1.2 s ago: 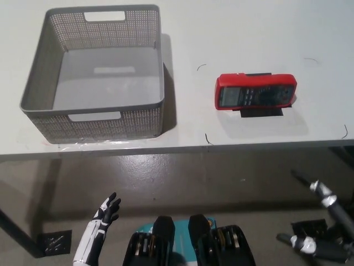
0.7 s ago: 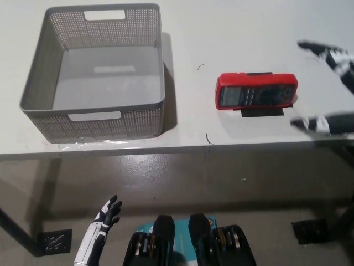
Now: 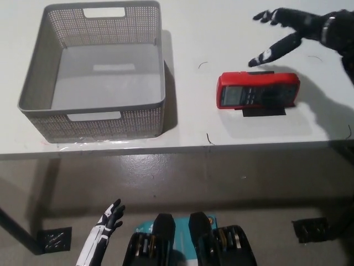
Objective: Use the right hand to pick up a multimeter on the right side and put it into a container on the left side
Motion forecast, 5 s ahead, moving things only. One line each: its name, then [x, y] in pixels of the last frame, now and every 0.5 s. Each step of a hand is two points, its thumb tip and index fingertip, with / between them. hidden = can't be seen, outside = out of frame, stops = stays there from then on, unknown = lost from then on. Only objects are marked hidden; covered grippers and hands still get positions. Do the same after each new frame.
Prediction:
red multimeter: [257, 91] [257, 91] [258, 91] [258, 89] [259, 83] [270, 71] [282, 51] [225, 9] [142, 9] [116, 58] [112, 99]
left robot hand: [121, 223]/[119, 200] [123, 226]/[121, 203] [124, 224]/[122, 202] [126, 223]/[124, 201] [129, 219]/[128, 197] [130, 215]/[129, 193] [129, 217]/[128, 195] [129, 219]/[128, 197] [135, 229]/[134, 207] [137, 231]/[136, 209] [138, 226]/[138, 204]
right robot hand: [249, 64]/[254, 19] [233, 82]/[242, 54] [240, 93]/[246, 65] [251, 99]/[252, 71] [255, 92]/[260, 65] [267, 80]/[280, 58] [277, 58]/[299, 50] [218, 14]/[241, 9] [138, 11]/[160, 4] [115, 64]/[131, 43] [108, 78]/[122, 38]

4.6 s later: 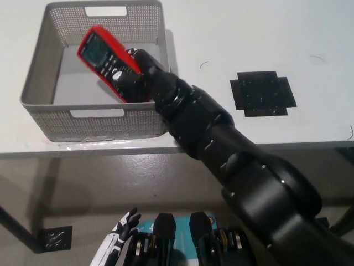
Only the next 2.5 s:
red multimeter: [114, 69] [112, 106] stops
left robot hand: [137, 231]/[136, 209] [138, 224]/[139, 203] [139, 225]/[140, 204] [138, 230]/[140, 209] [137, 240]/[139, 219] [132, 237]/[131, 215]
right robot hand: [113, 77]/[128, 52] [106, 78]/[121, 35] outside [180, 20]/[205, 0] [244, 150]/[266, 120] [284, 232]/[289, 209]

